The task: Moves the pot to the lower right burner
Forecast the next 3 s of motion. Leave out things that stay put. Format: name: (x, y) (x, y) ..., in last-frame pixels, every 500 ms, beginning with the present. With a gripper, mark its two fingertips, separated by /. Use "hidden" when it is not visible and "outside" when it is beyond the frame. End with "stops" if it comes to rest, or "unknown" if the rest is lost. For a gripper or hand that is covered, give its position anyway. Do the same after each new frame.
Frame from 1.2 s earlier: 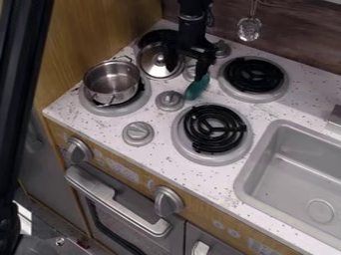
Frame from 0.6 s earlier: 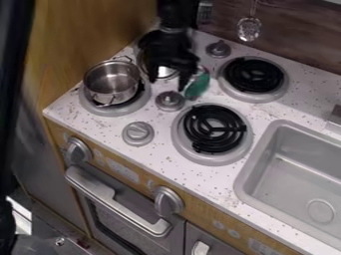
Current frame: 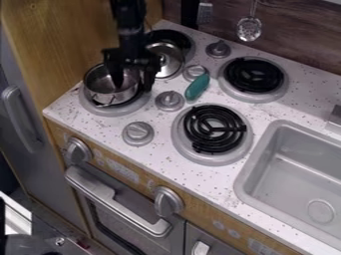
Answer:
silver pot: (112, 82) (112, 83) (147, 92) (185, 101) (198, 105) (204, 114) (210, 124)
black robot gripper: (118, 88)/(147, 91) (121, 93)/(141, 97) (165, 100)/(175, 104) (207, 111)/(213, 114) (218, 120)/(225, 125) (223, 131)/(232, 138) (228, 141)/(239, 150)

